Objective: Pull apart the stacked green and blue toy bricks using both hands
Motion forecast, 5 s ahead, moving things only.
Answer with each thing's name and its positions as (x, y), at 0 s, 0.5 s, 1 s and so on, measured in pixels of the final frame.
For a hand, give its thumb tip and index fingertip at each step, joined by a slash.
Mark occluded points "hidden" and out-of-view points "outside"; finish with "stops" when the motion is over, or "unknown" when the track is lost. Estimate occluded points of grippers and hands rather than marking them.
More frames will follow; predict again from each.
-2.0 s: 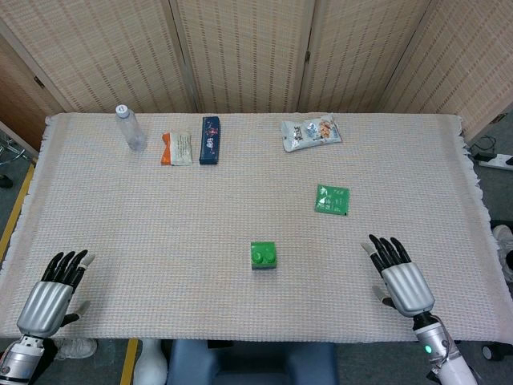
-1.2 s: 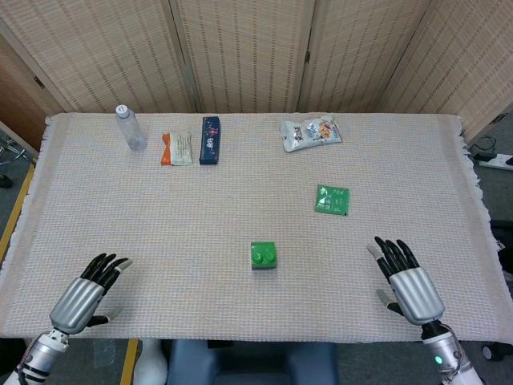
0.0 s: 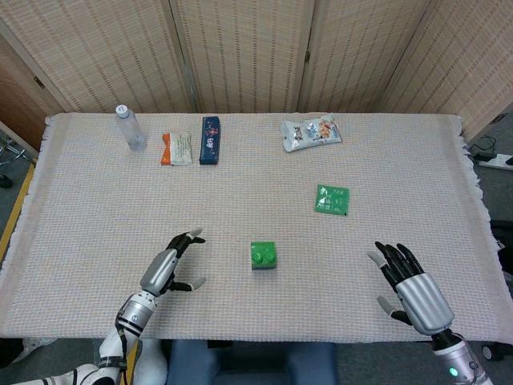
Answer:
green toy brick: (263, 254) (263, 254) (263, 254) (263, 254) (263, 254) (262, 252) (258, 249) (239, 249) (219, 246) (210, 247) (209, 250)
blue toy brick: (264, 257) (264, 257) (264, 257) (264, 257) (264, 257) hidden hidden (238, 251) (224, 249) (217, 249) (216, 253)
left robot hand: (205, 279)/(202, 229) (232, 275)/(227, 227) (240, 271)/(236, 225) (251, 270)/(248, 225) (260, 269)/(256, 224) (258, 266)/(258, 236) (256, 263)/(254, 236) (238, 264)/(236, 235) (217, 262)/(215, 232) (208, 263)/(206, 232) (206, 267)/(205, 235)
right robot hand: (378, 297)/(368, 253) (382, 295)/(373, 249) (384, 293)/(376, 246) (386, 291)/(378, 244) (389, 292)/(381, 245) (389, 292)/(382, 245) (388, 293)/(379, 246) (381, 294)/(371, 248) (364, 293)/(351, 247) (333, 285)/(322, 238) (298, 278)/(290, 229)

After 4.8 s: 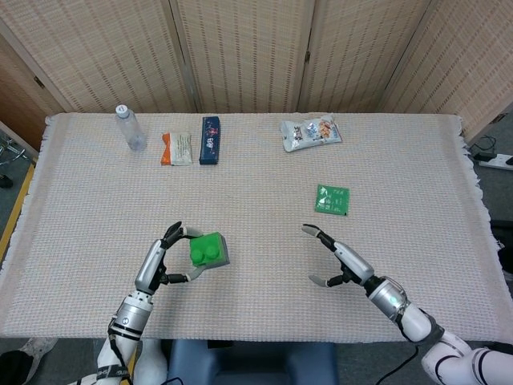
green toy brick: (207, 249) (212, 252) (215, 253) (214, 254) (218, 258) (223, 260) (223, 258) (224, 259) (227, 260) (228, 256) (217, 243)
blue toy brick: (215, 252) (219, 255) (222, 257) (220, 257) (224, 261) (226, 264) hidden hidden hidden hidden (241, 258)
left robot hand: (204, 266)/(203, 234) (209, 269)/(208, 237) (213, 270)/(211, 239) (211, 270)/(210, 238) (215, 274)/(214, 243) (220, 276)/(219, 245) (220, 275)/(220, 243) (222, 275)/(221, 243) (225, 276)/(224, 243) (226, 272)/(225, 239) (216, 260)/(214, 227)
right robot hand: (309, 277)/(302, 228) (281, 279)/(272, 231) (256, 280)/(246, 234) (244, 278)/(236, 233) (238, 277)/(228, 237) (232, 277)/(225, 243) (228, 276)/(222, 242) (227, 275)/(221, 242) (230, 276)/(224, 244) (234, 276)/(230, 244) (246, 275)/(242, 243)

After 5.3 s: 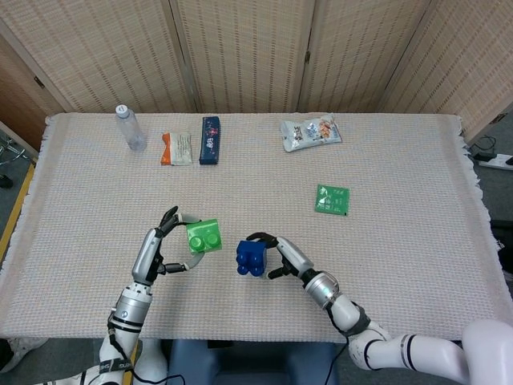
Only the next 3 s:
green toy brick: (204, 236) (191, 245) (187, 244) (184, 244) (188, 251) (182, 254) (182, 254)
blue toy brick: (251, 257) (296, 241) (313, 238) (321, 243) (305, 263) stops
left robot hand: (203, 252)/(200, 220) (190, 260)/(188, 230) (185, 259)/(183, 230) (183, 259)/(180, 230) (187, 268)/(182, 222) (184, 272)/(190, 225) (134, 282)/(142, 237)
right robot hand: (258, 274)/(252, 242) (303, 256)/(301, 227) (319, 253)/(321, 224) (329, 255)/(329, 227) (329, 257)/(325, 215) (334, 255)/(324, 208) (367, 278)/(355, 234)

